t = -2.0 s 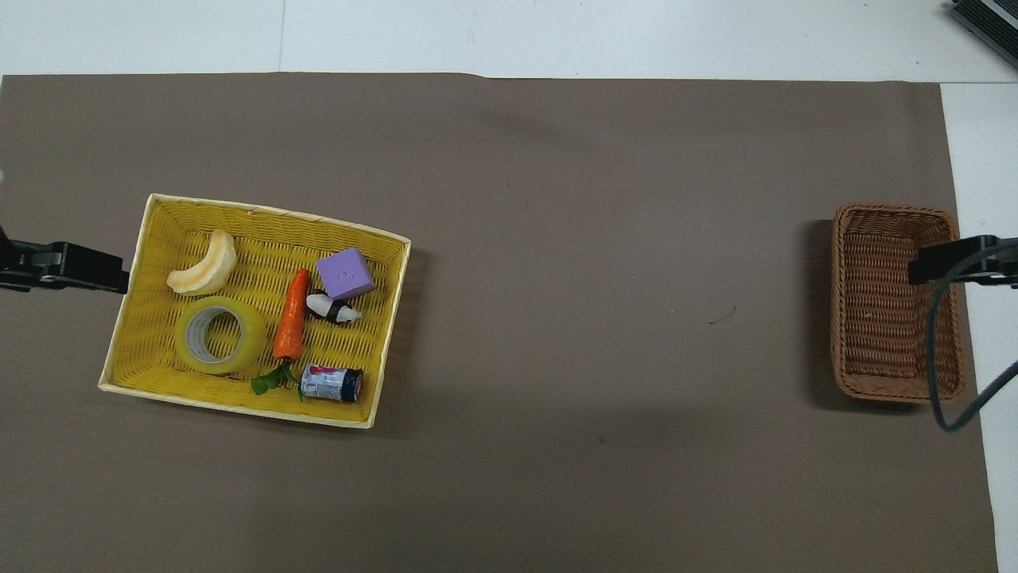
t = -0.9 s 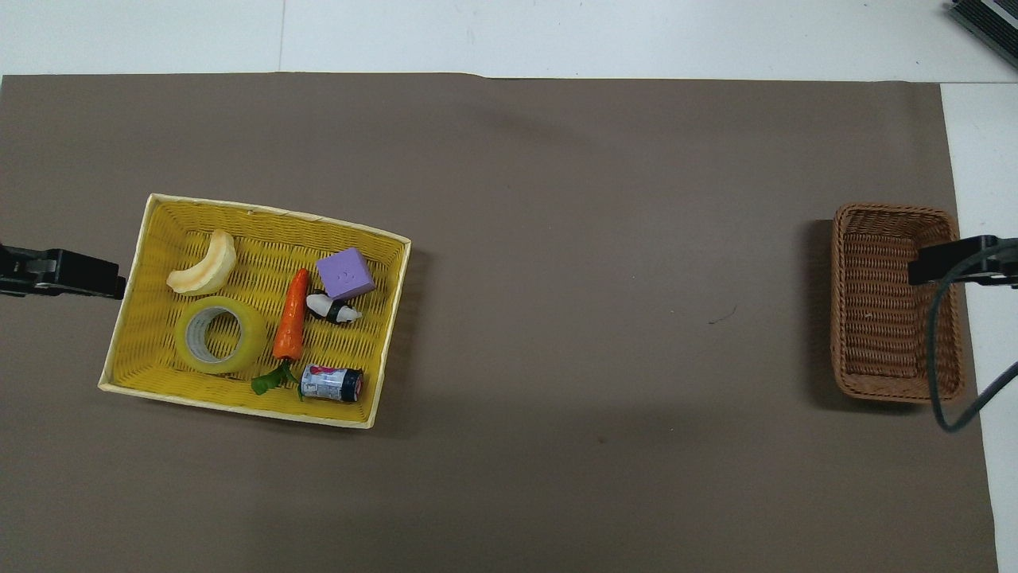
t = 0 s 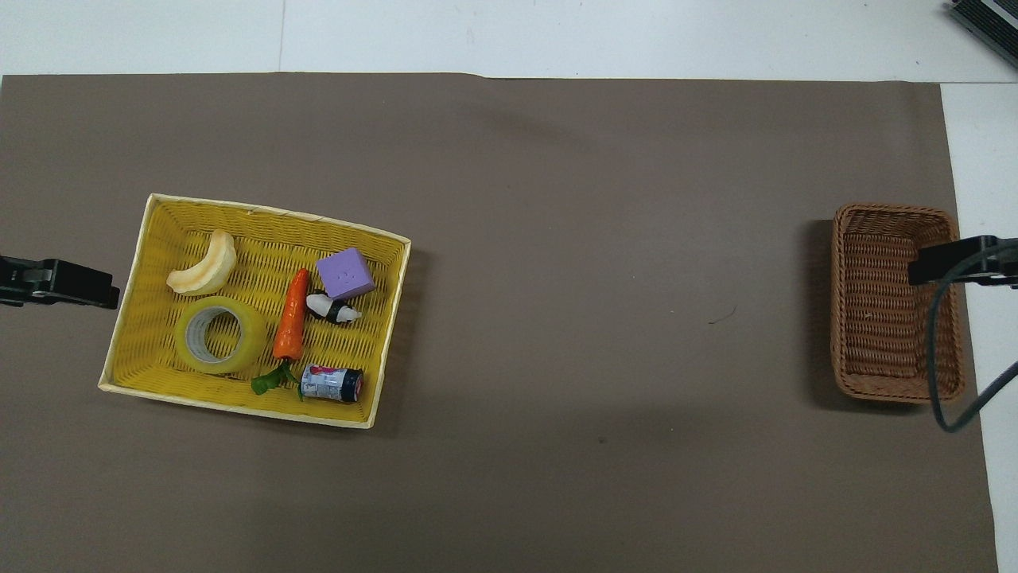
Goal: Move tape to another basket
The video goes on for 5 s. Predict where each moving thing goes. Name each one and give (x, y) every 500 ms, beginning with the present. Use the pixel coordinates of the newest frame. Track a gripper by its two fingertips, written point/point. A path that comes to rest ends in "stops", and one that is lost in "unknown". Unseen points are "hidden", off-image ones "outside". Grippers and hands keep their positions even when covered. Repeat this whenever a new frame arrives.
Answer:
yellow tape roll: (219, 334) (219, 334) (219, 334) (219, 334) (220, 330) (186, 304) (128, 285) (95, 296) (191, 286) (295, 278) (410, 285)
robot's left gripper: (107, 297)/(19, 296) (136, 299)/(59, 298) (179, 319)/(116, 320) (211, 335)/(182, 337) (205, 333)/(192, 333) (166, 304)/(152, 304) (103, 292)/(85, 292) (64, 304)/(43, 304) (162, 298)/(144, 297) (277, 275)/(262, 274) (387, 283)/(372, 281)
robot's right gripper: (1012, 277)/(917, 273) (1009, 281)/(915, 277) (1009, 282)/(915, 278) (1009, 283)/(915, 279) (1009, 283)/(915, 279) (1015, 287)/(920, 284) (930, 264)/(845, 267) (782, 250)/(711, 244) (659, 271)/(594, 249) (559, 277)/(500, 248) (500, 288)/(444, 256)

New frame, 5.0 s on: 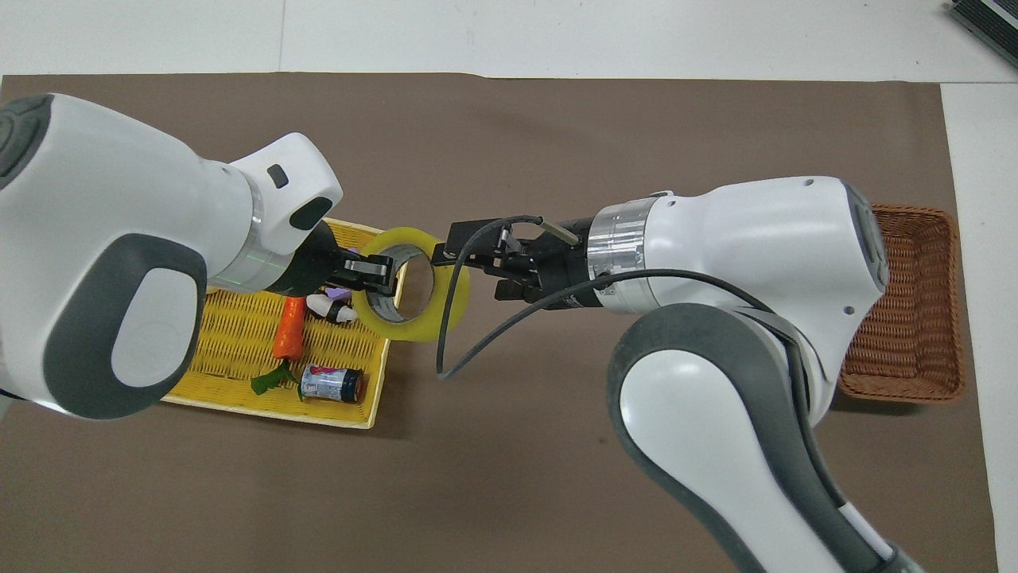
yellow tape roll: (410, 285) (447, 285) (463, 279) (518, 275) (629, 278) (822, 297) (912, 295) (929, 269) (926, 267) (897, 282) (886, 290)
robot's left gripper: (387, 283)/(372, 281) (424, 282)/(408, 280) (440, 274)/(424, 273) (432, 252)/(372, 257) (334, 238)/(269, 246) (204, 243)/(126, 249) (125, 285)/(35, 283) (122, 281)/(31, 277) (110, 275)/(17, 272) stops
robot's right gripper: (500, 288)/(444, 256) (502, 292)/(449, 265) (481, 284)/(461, 274) (482, 276)/(482, 276) (598, 262)/(598, 262) (804, 294)/(804, 294) (885, 301)/(885, 301) (905, 276)/(905, 276) (909, 281)/(909, 281) (902, 284)/(874, 299) (918, 286)/(863, 314)

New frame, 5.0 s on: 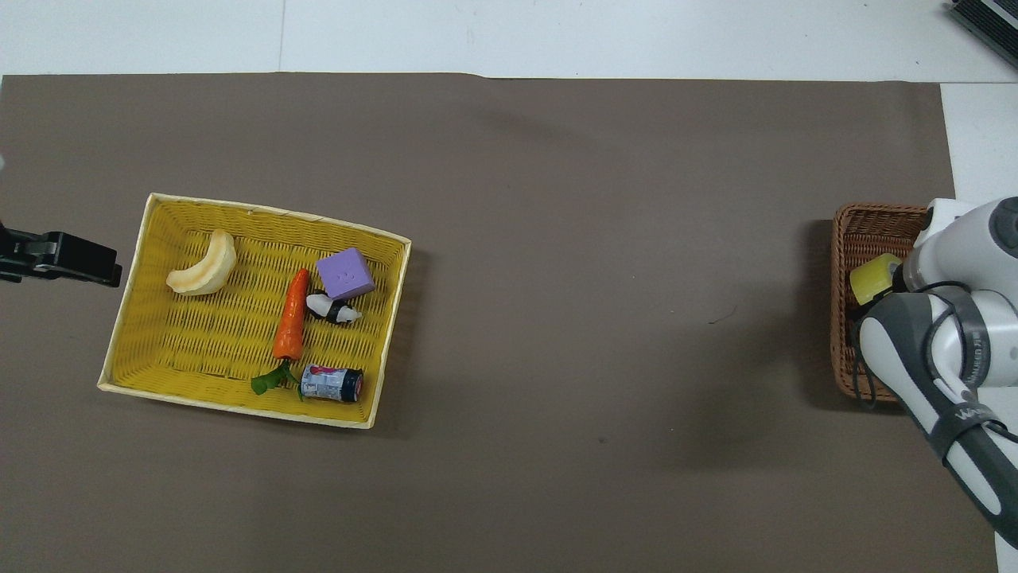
robot's right gripper: (918, 286)/(863, 314) (929, 284)/(863, 304) (850, 297)/(778, 297) (862, 280)/(776, 270) (979, 283)/(880, 264) (982, 287)/(886, 276) (984, 271)/(888, 266) (1001, 283)/(906, 274) (1011, 288)/(919, 280) (1001, 286)/(909, 284) (1002, 282)/(911, 279)

